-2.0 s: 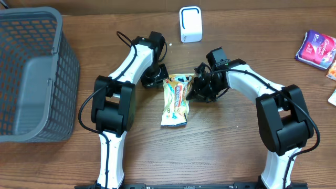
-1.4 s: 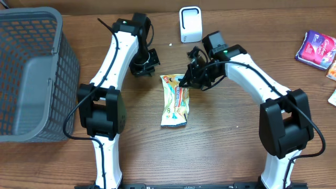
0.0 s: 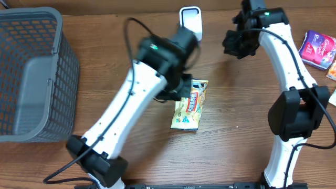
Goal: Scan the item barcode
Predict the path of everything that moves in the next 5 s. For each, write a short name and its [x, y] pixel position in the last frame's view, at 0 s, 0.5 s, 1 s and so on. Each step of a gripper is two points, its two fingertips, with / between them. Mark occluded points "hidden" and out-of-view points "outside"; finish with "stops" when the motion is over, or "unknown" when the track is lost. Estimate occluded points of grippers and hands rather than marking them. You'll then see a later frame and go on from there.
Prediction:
yellow wipes packet: [188, 104] [188, 104] [191, 104] [191, 109] [191, 109] [190, 115] [191, 115] [189, 121] [170, 114] [167, 112] [161, 117]
robot's left gripper: [176, 97]/[176, 97] [193, 118]/[193, 118] [188, 118]/[188, 118] [152, 118]/[152, 118] [181, 119]/[181, 119] [168, 127]/[168, 127] [178, 109]/[178, 109] [178, 138]/[178, 138] [150, 118]/[150, 118] [147, 116]/[147, 116] [138, 131]/[138, 131]
robot's right gripper: [225, 53]/[229, 53] [226, 51]/[231, 52] [226, 51]/[231, 52] [222, 53]/[225, 53] [213, 79]/[213, 79] [202, 102]/[202, 102] [217, 89]/[217, 89] [200, 108]/[200, 108] [217, 95]/[217, 95] [181, 97]/[181, 97] [186, 111]/[186, 111]

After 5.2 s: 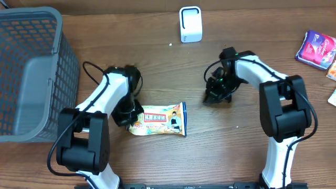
yellow wipes packet: [157, 120] [157, 120] [157, 123] [157, 121] [156, 120] [153, 116] [153, 116] [153, 116] [155, 110] [159, 102] [159, 101]
robot's left gripper: [130, 128]/[130, 128] [134, 112]/[134, 112] [138, 123]/[138, 123] [133, 103]/[133, 103] [146, 134]/[146, 134] [131, 131]/[131, 131] [117, 98]/[124, 94] [100, 103]/[122, 88] [99, 104]/[120, 89] [127, 93]/[135, 88] [152, 92]/[152, 92]
robot's right gripper: [203, 103]/[203, 103] [172, 104]/[172, 104] [160, 127]/[160, 127] [195, 97]/[195, 97] [168, 115]/[168, 115] [196, 102]/[196, 102] [176, 95]/[176, 95] [149, 115]/[149, 115] [162, 111]/[162, 111] [182, 93]/[182, 93] [160, 109]/[160, 109]

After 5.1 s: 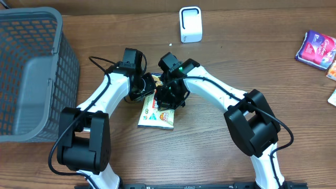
yellow wipes packet: [159, 101] [164, 104] [168, 106] [176, 105] [193, 90] [191, 93] [187, 93] [185, 92] [186, 92] [188, 92] [183, 92]
robot's left gripper: [151, 92]/[151, 92] [138, 96]/[138, 96] [157, 97]/[157, 97] [146, 111]/[146, 111] [148, 96]/[148, 96] [153, 93]/[158, 91] [150, 96]/[160, 91] [152, 105]/[172, 95] [158, 101]/[171, 92] [165, 97]/[165, 97] [153, 96]/[153, 96]
robot's right gripper: [160, 110]/[160, 110] [180, 112]/[180, 112] [186, 98]/[186, 98] [178, 116]/[178, 116] [200, 85]/[200, 85] [187, 85]/[187, 85] [185, 73]/[188, 73] [220, 49]/[243, 59] [221, 49]/[244, 57] [216, 63]/[235, 70] [214, 65]/[232, 71]

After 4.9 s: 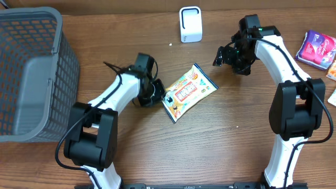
yellow wipes packet: [188, 92] [183, 92] [183, 92] [184, 92] [186, 92] [186, 92] [183, 91] [180, 91] [182, 91] stops
robot's left gripper: [162, 100]/[162, 100] [134, 71]/[140, 69] [148, 99]/[168, 90] [156, 97]/[167, 91] [159, 97]/[165, 93] [162, 98]/[168, 94] [164, 98]/[164, 98] [152, 77]/[152, 76] [147, 99]/[162, 92] [167, 89]/[175, 83] [172, 88]/[172, 88]
robot's right gripper: [214, 65]/[233, 72] [215, 64]/[233, 70] [215, 65]/[233, 70] [214, 64]/[233, 70] [211, 79]/[220, 84] [202, 85]/[208, 88] [199, 85]/[207, 88] [194, 82]/[208, 88] [196, 84]/[207, 88] stops

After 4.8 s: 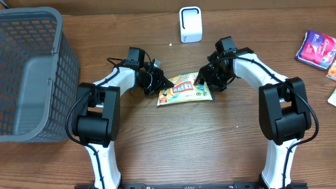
yellow wipes packet: [185, 89] [177, 90] [172, 90] [172, 90] [168, 91] [163, 91] [163, 91] [163, 92] [167, 85] [200, 75] [221, 72]
robot's left gripper: [172, 87]/[172, 87] [162, 88]/[162, 88] [137, 75]/[138, 74] [128, 91]/[148, 82] [128, 92]/[150, 82] [139, 91]/[144, 89] [146, 93]/[146, 93] [149, 93]/[149, 93] [153, 92]/[153, 92] [155, 75]/[155, 75] [151, 79]/[153, 78]
robot's right gripper: [194, 85]/[205, 89] [199, 77]/[213, 80] [203, 70]/[219, 72] [194, 77]/[210, 79] [181, 83]/[195, 88] [177, 88]/[188, 93] [176, 88]/[188, 93] [178, 91]/[181, 92] [181, 86]/[181, 86] [224, 53]/[224, 53] [238, 73]/[238, 73]

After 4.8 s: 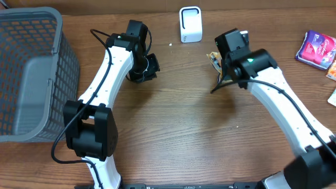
yellow wipes packet: [224, 68] [216, 77] [189, 95] [171, 106] [169, 106] stops
robot's left gripper: [153, 78]/[154, 77] [149, 79]/[154, 77] [146, 83]/[155, 80] [146, 84]/[155, 80] [153, 85]/[153, 85] [158, 89]/[158, 89] [148, 96]/[148, 96] [133, 100]/[133, 100] [157, 100]/[157, 100] [140, 112]/[140, 112] [137, 104]/[138, 103]
robot's right gripper: [241, 67]/[241, 67] [228, 78]/[228, 78] [187, 103]/[198, 95] [185, 73]/[203, 68] [192, 75]/[196, 76] [181, 101]/[181, 101] [174, 116]/[175, 117] [200, 99]/[201, 100] [183, 101]/[183, 101] [193, 108]/[194, 109] [199, 81]/[213, 86]

